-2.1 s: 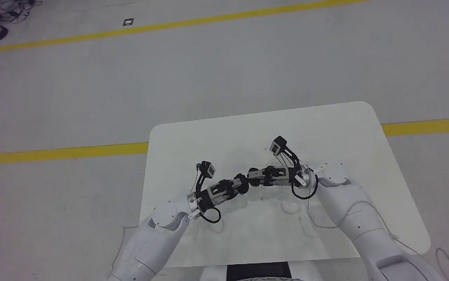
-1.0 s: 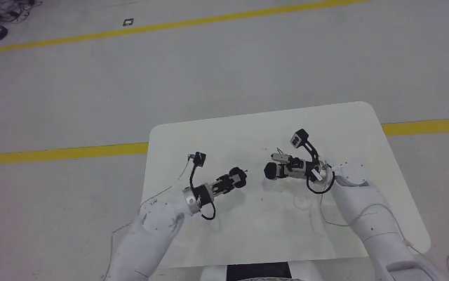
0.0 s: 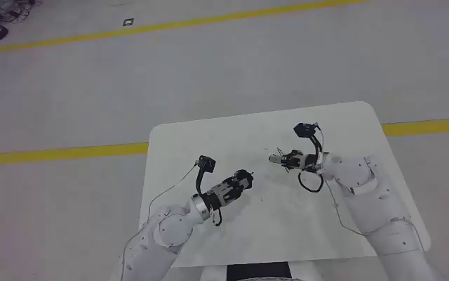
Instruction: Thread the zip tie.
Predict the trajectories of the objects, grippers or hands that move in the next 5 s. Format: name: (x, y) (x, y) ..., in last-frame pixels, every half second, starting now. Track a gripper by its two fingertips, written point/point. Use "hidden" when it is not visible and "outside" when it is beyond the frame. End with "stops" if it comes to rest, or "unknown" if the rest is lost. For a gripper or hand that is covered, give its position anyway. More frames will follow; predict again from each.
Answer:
right gripper: (269, 159)/(283, 162) (266, 161)/(279, 163) (262, 163)/(276, 164) (261, 167)/(274, 166) (264, 175)/(275, 171) (266, 182)/(276, 176) (266, 179)/(277, 173) (267, 175)/(277, 169) (270, 171)/(278, 167) (273, 169)/(279, 165) (276, 167)/(280, 164)

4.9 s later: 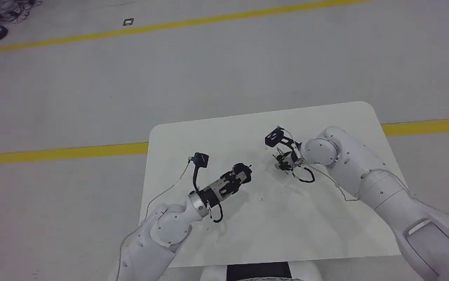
black zip tie: (280, 165) (279, 165) (278, 165) (277, 163) (276, 161) (267, 159) (267, 160) (267, 160) (265, 152) (263, 146) (265, 143)
right gripper: (276, 167)/(280, 164) (277, 166)/(280, 164) (278, 165)/(279, 164) (276, 162)/(277, 162) (274, 159)/(276, 159) (266, 157)/(267, 159) (266, 157)/(267, 159) (266, 157)/(267, 159) (264, 150)/(266, 151) (262, 144)/(264, 145) (264, 142)/(266, 143)

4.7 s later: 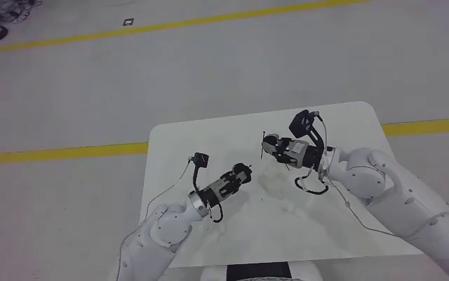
left gripper: (248, 168)/(249, 171) (241, 163)/(243, 165) (242, 161)/(243, 163) (244, 159)/(246, 161) stops

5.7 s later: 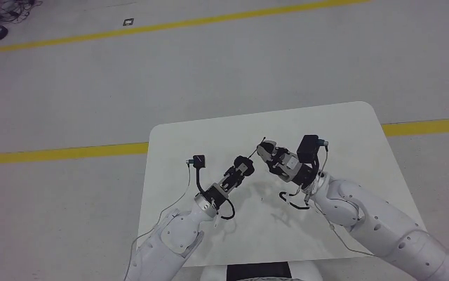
black zip tie: (243, 165) (243, 165) (243, 165) (244, 164) (244, 164) (243, 164) (243, 164) (241, 164) (238, 162) (235, 161) (232, 159)
black zip tie: (256, 148) (256, 150) (252, 153) (253, 152) (252, 154) (252, 154) (252, 153) (250, 152) (247, 150) (243, 149) (238, 145)
left gripper: (247, 159)/(248, 161) (247, 159)/(248, 161) (247, 159)/(248, 161) (248, 158)/(249, 160) (248, 157)/(250, 159) (247, 157)/(249, 159) (247, 157)/(248, 159) (245, 157)/(246, 159) (241, 156)/(243, 158) (238, 155)/(240, 157) (234, 154)/(237, 155)
right gripper: (257, 146)/(257, 148) (256, 147)/(257, 149) (253, 150)/(253, 152) (254, 149)/(254, 151) (253, 150)/(254, 152) (253, 151)/(254, 153) (254, 150)/(254, 152) (255, 154)/(261, 149) (258, 162)/(272, 143) (260, 171)/(282, 138) (250, 180)/(273, 142)

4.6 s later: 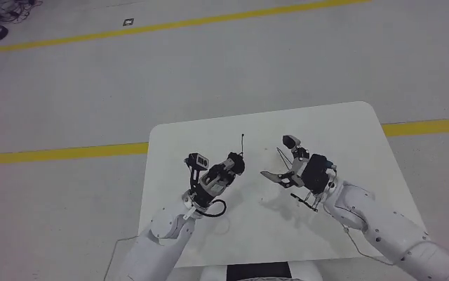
right gripper: (260, 172)/(284, 137) (248, 181)/(270, 143) (244, 180)/(268, 142) (243, 172)/(265, 142) (240, 164)/(250, 150) (239, 161)/(246, 150) (237, 158)/(243, 150) (237, 156)/(242, 150) (238, 153)/(240, 149) (240, 153)/(241, 151) (242, 156)/(243, 154)

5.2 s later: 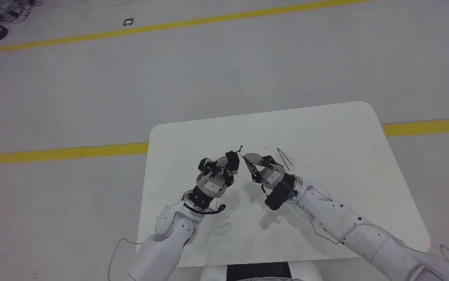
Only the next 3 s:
black zip tie: (243, 157) (245, 159) (248, 161) (248, 160) (247, 159) (246, 162) (248, 164)
right gripper: (243, 157)/(244, 155) (243, 158)/(244, 156) (243, 159)/(245, 158) (250, 160)/(265, 147) (262, 159)/(294, 131) (275, 154)/(308, 126) (281, 154)/(313, 126)

